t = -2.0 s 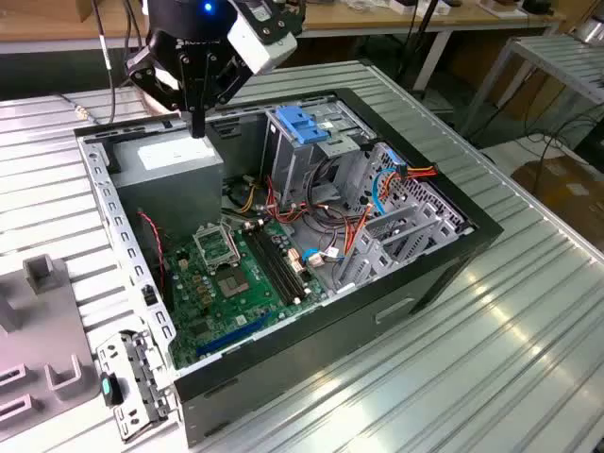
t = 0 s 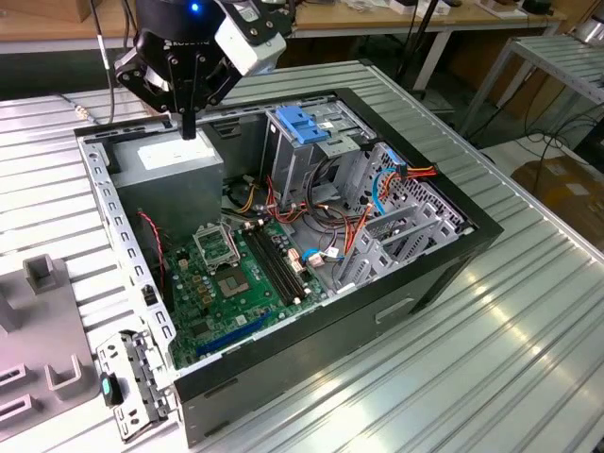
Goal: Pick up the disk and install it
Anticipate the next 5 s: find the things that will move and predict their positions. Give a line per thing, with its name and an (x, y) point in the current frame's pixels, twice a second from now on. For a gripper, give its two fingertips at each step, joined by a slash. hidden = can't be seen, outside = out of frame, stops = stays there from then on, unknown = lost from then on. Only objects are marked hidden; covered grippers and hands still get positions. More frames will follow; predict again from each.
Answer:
gripper: (193, 138)/(192, 138) (186, 139)/(186, 139) (179, 140)/(178, 140) (172, 142)/(171, 142) (168, 143)/(167, 143) (164, 143)/(163, 144) (159, 144)/(159, 144) (151, 146)/(151, 146) (143, 148)/(143, 148) (136, 149)/(136, 149) (129, 150)/(128, 151)

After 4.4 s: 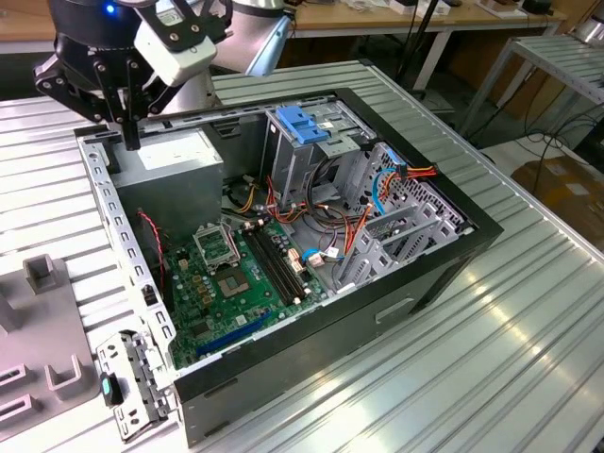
gripper: (138, 149)/(137, 149) (130, 150)/(130, 150) (123, 152)/(123, 152) (116, 153)/(115, 153) (110, 155)/(109, 155) (105, 156)/(104, 156) (99, 157)/(98, 157) (93, 158)/(93, 158) (86, 160)/(86, 160) (81, 161)/(80, 161) (72, 162)/(72, 163)

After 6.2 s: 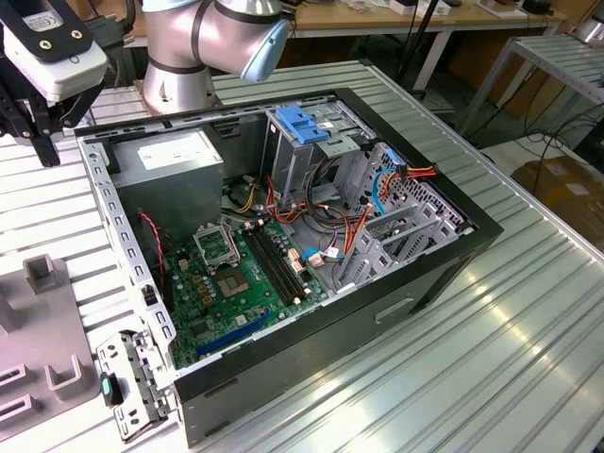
gripper: (59, 165)/(58, 165) (52, 167)/(52, 167) (44, 168)/(43, 169) (36, 170)/(35, 171) (23, 173)/(22, 173) (10, 175)/(9, 175) (1, 177)/(1, 177) (1, 177)/(0, 177) (1, 177)/(0, 177) outside outside

